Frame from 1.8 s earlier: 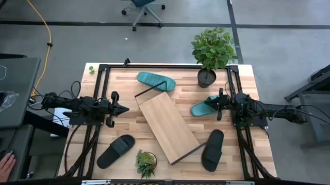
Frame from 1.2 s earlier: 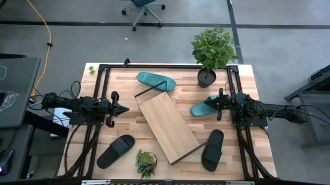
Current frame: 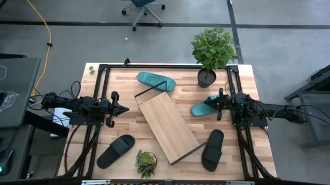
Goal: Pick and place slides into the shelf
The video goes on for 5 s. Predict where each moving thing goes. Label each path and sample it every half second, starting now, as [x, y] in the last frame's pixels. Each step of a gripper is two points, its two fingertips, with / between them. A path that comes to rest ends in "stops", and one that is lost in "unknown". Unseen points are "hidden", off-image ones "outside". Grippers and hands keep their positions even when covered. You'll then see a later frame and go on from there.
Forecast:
robot's left gripper: [129, 110]/[129, 110] [129, 110]/[129, 110] [129, 110]/[129, 110] [129, 109]/[129, 109] [129, 108]/[129, 108] [127, 101]/[127, 101] [113, 83]/[113, 83] [119, 75]/[119, 75] [122, 68]/[122, 69] [127, 68]/[127, 68] [130, 63]/[130, 63]
robot's right gripper: [204, 103]/[204, 103] [204, 103]/[204, 103] [204, 102]/[204, 102] [205, 101]/[205, 101] [206, 95]/[206, 95] [208, 90]/[208, 90] stops

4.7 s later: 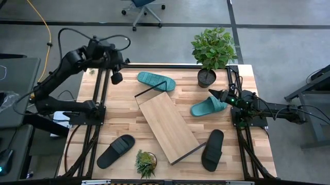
robot's left gripper: [128, 65]/[128, 65] [131, 65]/[131, 65] [132, 69]/[132, 69] [132, 68]/[132, 68] [133, 67]/[133, 67] [135, 70]/[136, 72] [137, 73]/[138, 75] [135, 82]/[136, 83] [135, 77]/[136, 78] [137, 72]/[139, 73] [136, 68]/[137, 70]

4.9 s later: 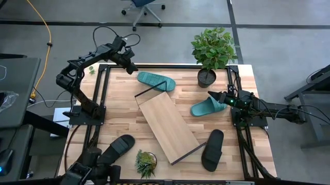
robot's left gripper: [136, 69]/[137, 70] [136, 71]/[137, 72] [133, 74]/[136, 75] [134, 74]/[139, 76] [133, 74]/[138, 76] [135, 75]/[139, 76] [137, 77]/[142, 78] [141, 77]/[145, 79] [142, 78]/[145, 79] [144, 78]/[145, 78] [145, 78]/[146, 78]

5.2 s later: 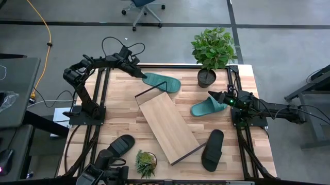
teal slide sandal: [161, 82] [162, 75] [162, 68] [157, 60] [152, 60] [157, 60] [158, 70] [156, 80] [160, 89] [163, 94] [162, 100]
robot's left gripper: [146, 77]/[147, 78] [148, 67]/[149, 67] [147, 60]/[147, 61] [142, 53]/[142, 55] [138, 55]/[138, 57] [142, 61]/[142, 64] [143, 72]/[143, 75] [143, 83]/[142, 85] [148, 95]/[147, 97] [152, 98]/[151, 100] [154, 106]/[153, 107]

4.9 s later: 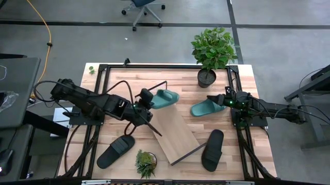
teal slide sandal: [163, 100] [160, 103] [158, 105] [157, 106] stops
robot's left gripper: [153, 104]/[153, 106] [149, 109]/[148, 110] [146, 110]/[145, 111] [145, 112]/[143, 114] [142, 114]/[137, 118] [141, 113]/[136, 119] [146, 110]/[145, 117] [150, 98]/[151, 103] [151, 98]/[151, 101] [148, 97]/[148, 97] [142, 90]/[142, 90]
robot's right gripper: [207, 96]/[207, 96] [207, 96]/[207, 96] [207, 96]/[207, 96] [207, 96]/[207, 96] [207, 96]/[207, 96] [206, 96]/[206, 96] [204, 96]/[204, 96] [198, 96]/[198, 96] [190, 101]/[190, 101] [177, 98]/[178, 97] [171, 105]/[172, 104]

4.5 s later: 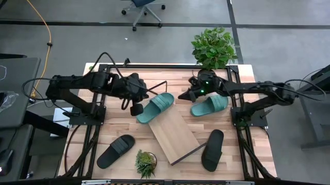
robot's left gripper: [148, 97]/[148, 97] [142, 90]/[142, 90] [139, 88]/[139, 88] [139, 88]/[139, 88] [138, 87]/[138, 87] [139, 87]/[139, 87] [138, 88]/[138, 88] [137, 89]/[137, 89] stops
robot's right gripper: [177, 98]/[178, 97] [171, 105]/[172, 104] [169, 100]/[171, 100] [168, 101]/[170, 100] [166, 101]/[168, 101] [167, 101]/[168, 100] [165, 102]/[167, 102] [158, 102]/[159, 101] [159, 102]/[159, 102] [159, 102]/[160, 102] [164, 99]/[165, 99]

